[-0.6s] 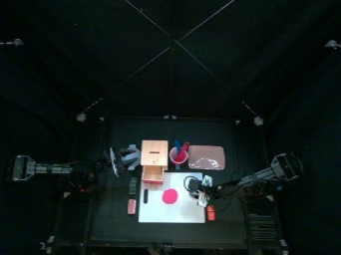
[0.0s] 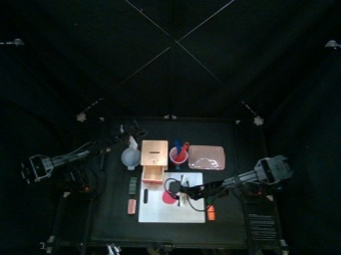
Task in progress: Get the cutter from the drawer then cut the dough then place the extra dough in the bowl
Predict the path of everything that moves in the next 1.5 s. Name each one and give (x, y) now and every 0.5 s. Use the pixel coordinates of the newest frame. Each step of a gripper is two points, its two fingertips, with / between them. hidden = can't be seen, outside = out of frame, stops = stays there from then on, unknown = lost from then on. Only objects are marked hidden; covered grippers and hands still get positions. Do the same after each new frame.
left gripper: (145, 133)/(143, 137) (154, 139)/(151, 144) stops
right gripper: (174, 199)/(175, 192) (159, 201)/(160, 192) (155, 197)/(157, 189) (151, 195)/(153, 186)

